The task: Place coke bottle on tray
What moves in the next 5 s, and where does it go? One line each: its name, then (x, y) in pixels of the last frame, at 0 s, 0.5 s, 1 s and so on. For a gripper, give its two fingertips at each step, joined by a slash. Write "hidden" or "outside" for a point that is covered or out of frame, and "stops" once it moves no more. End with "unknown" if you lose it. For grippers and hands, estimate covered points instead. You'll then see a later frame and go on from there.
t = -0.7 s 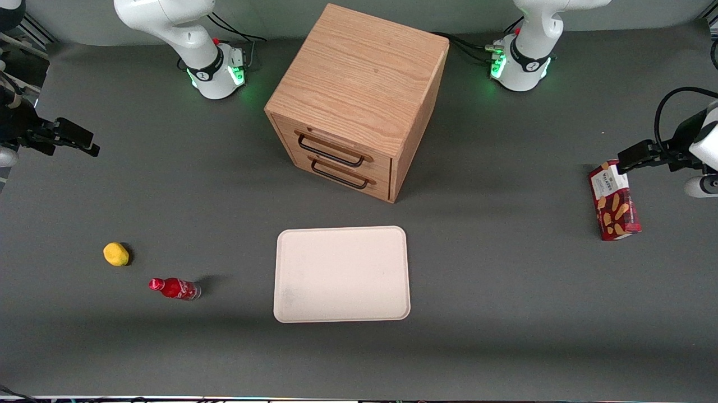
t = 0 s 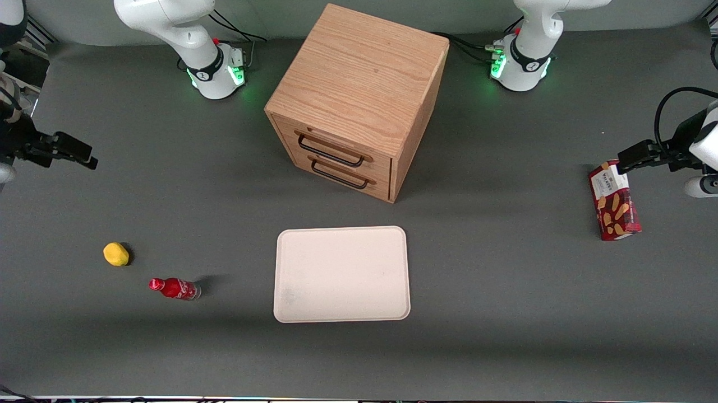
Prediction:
red coke bottle: (176, 289) (176, 289) (176, 289) (176, 289) (176, 289) (176, 289) (175, 291) (169, 277) (167, 258) (228, 267) (270, 287)
gripper: (53, 166)/(95, 167) (74, 219)/(117, 219) (108, 262)/(146, 261) (129, 282)/(164, 283) (142, 284)/(175, 284) (149, 285)/(172, 285) (157, 287)/(169, 287) (146, 278)/(160, 276) (135, 253)/(150, 250) (205, 263)/(220, 259) (254, 281)/(268, 276)

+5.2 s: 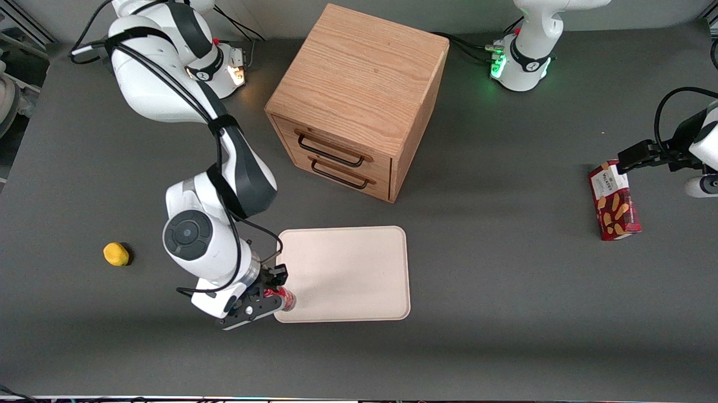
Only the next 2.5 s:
gripper: (263, 294)/(276, 289) (271, 300)/(283, 296) (271, 301)/(284, 297) (263, 308)/(296, 298) (238, 312)/(275, 304) (155, 268)/(192, 268)

